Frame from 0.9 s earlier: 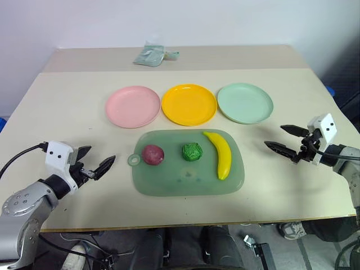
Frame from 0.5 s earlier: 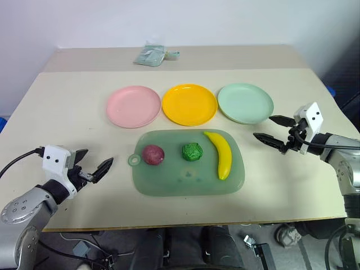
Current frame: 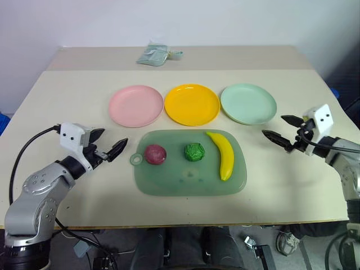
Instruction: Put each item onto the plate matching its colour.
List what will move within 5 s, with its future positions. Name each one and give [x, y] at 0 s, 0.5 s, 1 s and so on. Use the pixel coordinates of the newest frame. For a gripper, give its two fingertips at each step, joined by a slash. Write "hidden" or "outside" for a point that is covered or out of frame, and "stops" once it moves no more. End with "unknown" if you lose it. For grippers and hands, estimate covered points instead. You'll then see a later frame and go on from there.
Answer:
purple onion: [155, 154] [156, 154] [146, 131] [130, 101] [122, 107] [118, 112] [113, 113] [113, 114] [114, 115] [119, 113] [118, 114]
green cabbage: [195, 152] [195, 152] [196, 152] [196, 152] [196, 152] [194, 152] [204, 141] [226, 122] [249, 104] [254, 106] [254, 107]
yellow banana: [224, 154] [226, 154] [226, 154] [226, 154] [226, 154] [224, 153] [220, 153] [220, 153] [220, 153] [228, 154] [219, 130]
left gripper: [105, 129]/[128, 138] [139, 138]/[154, 155] [141, 121]/[154, 136] [123, 94]/[141, 104] [173, 117]/[184, 140] [182, 127]/[190, 152] [160, 135]/[170, 158] [157, 142]/[169, 165] [154, 149]/[167, 172] stops
right gripper: [281, 116]/[262, 130] [267, 136]/[252, 153] [241, 141]/[229, 162] [214, 137]/[202, 162] [228, 135]/[214, 159] [222, 135]/[209, 159] [216, 125]/[203, 144] [231, 109]/[218, 120] [245, 93]/[232, 96] [232, 129]/[216, 140] [217, 115]/[203, 124]

